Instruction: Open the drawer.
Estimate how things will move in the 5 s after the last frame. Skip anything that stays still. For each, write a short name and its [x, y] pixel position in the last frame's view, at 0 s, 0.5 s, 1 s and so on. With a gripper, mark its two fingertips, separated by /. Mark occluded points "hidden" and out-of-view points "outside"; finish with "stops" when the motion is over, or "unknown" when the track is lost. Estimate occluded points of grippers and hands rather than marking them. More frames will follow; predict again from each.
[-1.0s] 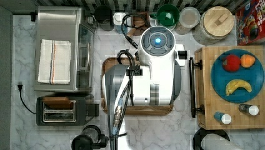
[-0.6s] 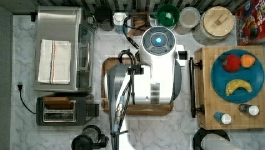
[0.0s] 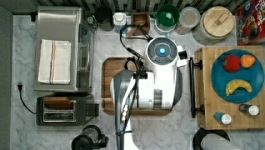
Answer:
gripper: [166, 75]/[148, 64] [174, 77]/[155, 73] [191, 77]/[171, 76] [210, 78]/[191, 76] [215, 80]/[195, 77] [207, 80]/[189, 77] [196, 85]/[179, 83] [197, 83]/[179, 83] [202, 85]/[184, 83] [203, 83]/[185, 81] [200, 85]/[182, 84]

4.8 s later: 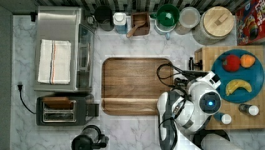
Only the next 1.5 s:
gripper: [200, 82]/[183, 80] [198, 90]/[181, 89] [198, 88]/[181, 85] [196, 82]/[180, 77]

